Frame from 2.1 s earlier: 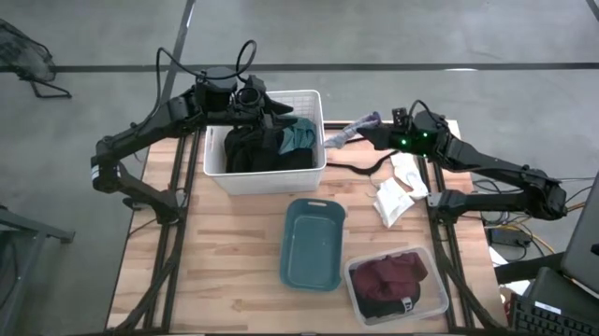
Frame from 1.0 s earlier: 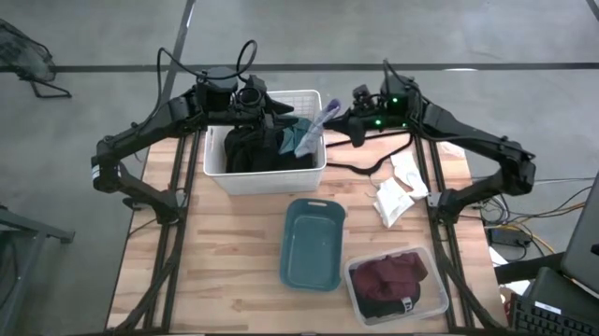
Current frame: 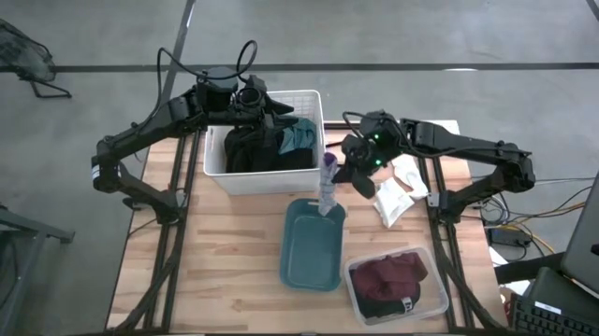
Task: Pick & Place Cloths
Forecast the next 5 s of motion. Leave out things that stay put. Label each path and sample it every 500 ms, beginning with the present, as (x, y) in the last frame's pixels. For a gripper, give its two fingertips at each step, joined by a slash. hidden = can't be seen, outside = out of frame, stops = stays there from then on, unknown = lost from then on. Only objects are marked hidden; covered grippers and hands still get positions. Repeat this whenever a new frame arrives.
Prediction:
lavender patterned sock: (328, 184) (328, 203) (328, 222) (322, 236) (315, 239) stops
folded white cloth: (392, 202) (392, 202) (392, 202) (392, 202) (392, 202) (392, 202) (392, 202) (392, 202) (387, 200) (377, 196) (351, 181)
robot's right gripper: (333, 182)/(333, 182) (334, 192)/(334, 192) (333, 218)/(333, 218) (331, 227)/(330, 225) (341, 218)/(340, 213) (380, 210)/(381, 205) (387, 214)/(393, 208) (381, 212)/(388, 205) (386, 214)/(387, 213) (376, 200)/(376, 200) (357, 180)/(357, 180)

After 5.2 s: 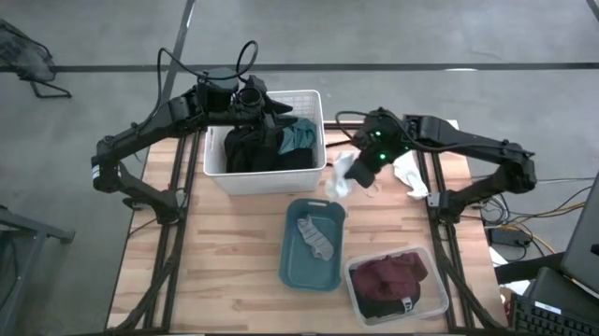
folded white cloth: (341, 175) (327, 209) (316, 247) (314, 256) stops
white sock: (408, 174) (408, 174) (408, 174) (408, 174) (408, 174) (408, 174) (408, 174) (408, 175) (404, 173) (400, 171) (388, 166)
robot's right gripper: (346, 178)/(346, 177) (328, 211)/(328, 210) (326, 218)/(326, 214) (346, 204)/(349, 196) (375, 172)/(382, 164) (401, 179)/(409, 173) (406, 188)/(414, 182) (408, 191)/(418, 185) (408, 193)/(412, 190) (401, 186)/(401, 186) (387, 165)/(387, 165)

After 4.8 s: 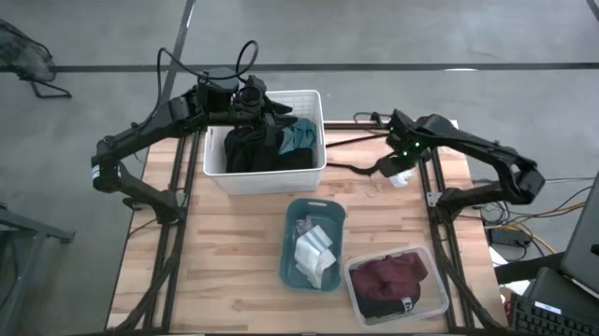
white sock: (398, 170) (374, 160) (355, 171) (326, 205) (325, 223) (323, 222) (322, 217) (318, 213) (320, 228) stops
robot's left gripper: (286, 103)/(290, 111) (286, 103)/(291, 111) (286, 103)/(291, 111) (286, 103)/(291, 111) (286, 104)/(291, 111) (287, 104)/(291, 112) (287, 104)/(291, 112) (288, 106)/(292, 113) (288, 106)/(292, 113) (289, 108)/(292, 114) (289, 129)/(289, 129)
robot's right gripper: (392, 174)/(392, 174) (377, 156)/(378, 156) (358, 162)/(358, 162) (341, 208)/(341, 208) (335, 220)/(335, 220) (330, 219)/(330, 219) (327, 216)/(326, 213) (326, 214)/(323, 204) (329, 213)/(326, 202) (333, 200)/(332, 193) (340, 165)/(340, 165)

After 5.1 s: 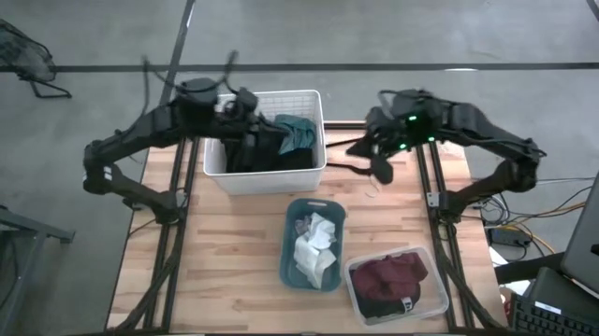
robot's left gripper: (282, 126)/(282, 126) (244, 115)/(244, 116) (242, 136)/(242, 136) (248, 163)/(248, 163) (233, 184)/(233, 184) (236, 196)/(236, 197) (236, 203)/(236, 204) (237, 196)/(237, 197) stops
robot's right gripper: (347, 155)/(347, 155) (386, 117)/(386, 117) (391, 132)/(391, 132) (389, 152)/(389, 152) (397, 161)/(397, 161) (401, 165)/(401, 165) (402, 170)/(402, 170) (395, 170)/(395, 170) (378, 182)/(378, 182) stops

